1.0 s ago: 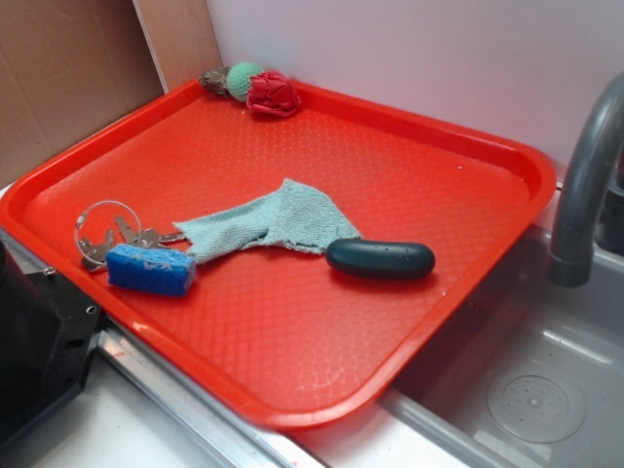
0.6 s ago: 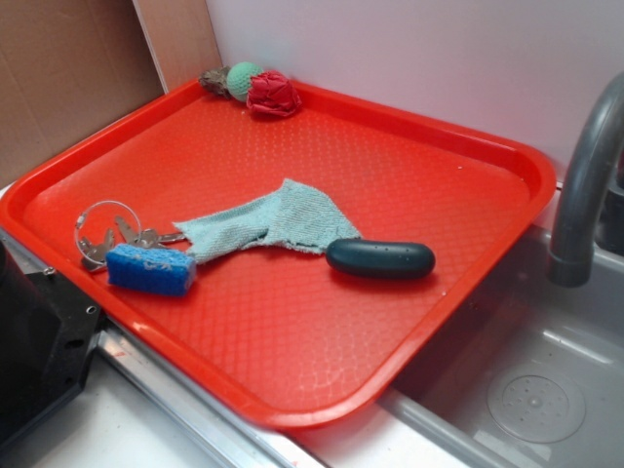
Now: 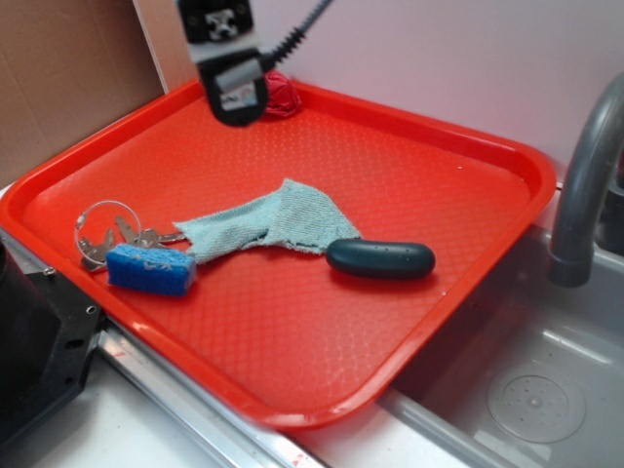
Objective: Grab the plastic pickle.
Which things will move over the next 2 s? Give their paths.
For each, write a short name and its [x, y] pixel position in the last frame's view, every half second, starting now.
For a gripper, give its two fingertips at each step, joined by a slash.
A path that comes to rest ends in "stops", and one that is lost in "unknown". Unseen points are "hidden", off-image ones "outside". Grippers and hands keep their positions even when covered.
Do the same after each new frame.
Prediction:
dark green plastic pickle: [380, 258] [380, 258] [380, 258] [342, 242] [305, 225]
robot's right gripper: [227, 59]/[251, 105] [233, 62]/[254, 109] [403, 206]/[395, 266] [426, 258]/[414, 320] [365, 260]/[363, 301]

